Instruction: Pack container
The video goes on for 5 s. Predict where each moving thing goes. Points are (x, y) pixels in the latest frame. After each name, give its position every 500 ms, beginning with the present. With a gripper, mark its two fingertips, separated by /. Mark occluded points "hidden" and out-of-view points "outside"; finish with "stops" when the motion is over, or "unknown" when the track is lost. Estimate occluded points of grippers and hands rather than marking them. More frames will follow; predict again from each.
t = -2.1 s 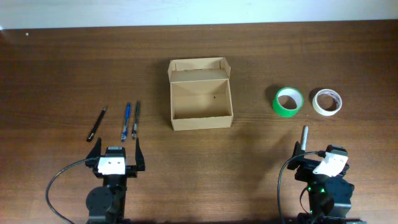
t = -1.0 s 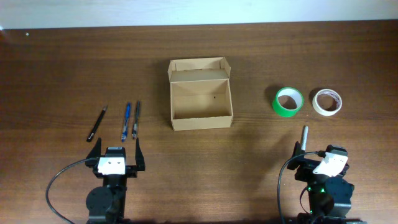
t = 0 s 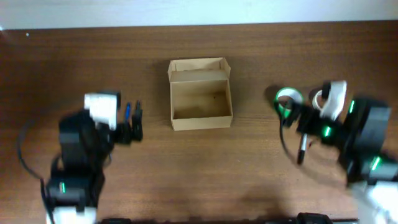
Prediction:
green tape roll: (288, 102) (288, 102) (288, 102) (287, 102) (286, 103) (259, 98) (213, 91) (192, 95) (190, 101) (188, 103) (188, 103)
robot's left gripper: (103, 104)/(139, 108) (89, 81)/(122, 82) (97, 90)/(127, 90) stops
robot's right gripper: (277, 100)/(300, 106) (295, 61)/(320, 70) (289, 92)/(311, 100) (296, 101)/(313, 108) (297, 111)/(298, 111) (278, 79)/(278, 79) (207, 69)/(207, 69) (202, 93)/(202, 93) (199, 99)/(200, 98) (197, 69)/(210, 63) (335, 46)/(357, 51)

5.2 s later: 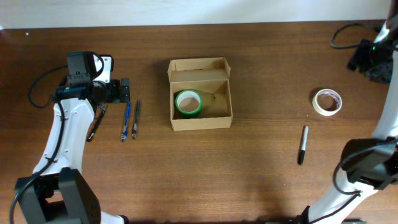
white tape roll: (327, 102) (327, 102) (327, 103) (326, 103) (326, 108) (322, 89) (262, 95) (202, 101) (190, 102) stops
robot's right gripper: (348, 72)/(366, 80) (336, 102)/(353, 112) (330, 110)/(344, 121) (332, 110)/(342, 119) (336, 117)/(337, 117) (330, 92)/(330, 92) (213, 70)/(213, 70) (201, 92)/(201, 92) (197, 97)/(201, 94) (257, 44)/(273, 38) (314, 129)/(337, 136)

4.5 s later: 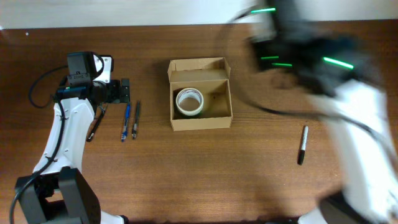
grey marker with black cap: (303, 145) (303, 145) (303, 145) (303, 145) (301, 137) (270, 126) (236, 114) (201, 103) (204, 114) hidden hidden
robot's right gripper: (257, 44)/(273, 38) (314, 129)/(337, 136) (298, 136)/(314, 141) (299, 135)/(309, 139) (302, 135)/(302, 135) (251, 54)/(251, 54) (183, 99)/(183, 99) (188, 104)/(188, 104) (194, 118)/(193, 115) (190, 80)/(197, 65) (335, 37)/(371, 44)

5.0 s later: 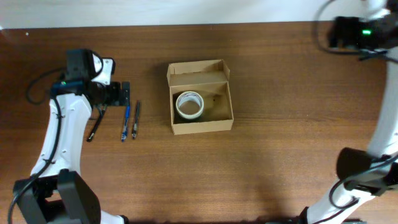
black pen: (97, 124) (97, 124) (97, 124) (97, 124) (98, 124) (98, 125) (99, 125) (101, 125) (102, 126) (98, 109) (113, 67)
robot's left gripper: (97, 94)/(127, 94) (37, 84)/(76, 85) (76, 108)/(93, 109) (101, 118)/(114, 122) (100, 125)/(108, 128) (98, 126)/(106, 130) (97, 120)/(106, 122) (100, 122)/(108, 122) (104, 122)/(106, 122) (105, 120)/(106, 120) (113, 53)/(113, 53)
robot's right gripper: (335, 37)/(371, 44) (365, 45)/outside stops

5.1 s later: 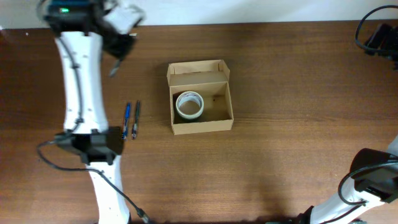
black pen: (122, 58) (199, 90) (200, 110) (200, 113) (200, 116) stops
robot's left gripper: (134, 48)/(134, 48) (207, 87)/(207, 87) (206, 110)/(206, 110) (207, 116)/(207, 117) (204, 98)/(208, 111) (95, 72)/(124, 81) (110, 112)/(129, 114) (112, 113)/(130, 115) (115, 118)/(132, 119) (118, 120)/(130, 121) (123, 120)/(123, 120)

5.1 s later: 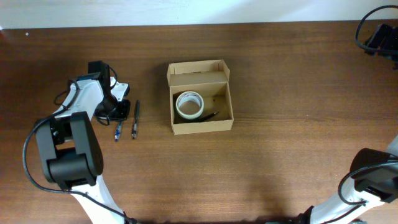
blue pen: (120, 122) (117, 77) (173, 82) (194, 104) (201, 116) hidden hidden hidden hidden hidden hidden
robot's left gripper: (123, 120)/(123, 120) (115, 69)/(116, 69) (187, 80)/(187, 80) (203, 104)/(203, 104) (205, 113)/(206, 120) (190, 90)/(196, 106) (106, 70)/(129, 83) (114, 107)/(135, 111) (128, 113)/(143, 117) (136, 115)/(146, 118) (139, 117)/(139, 117)

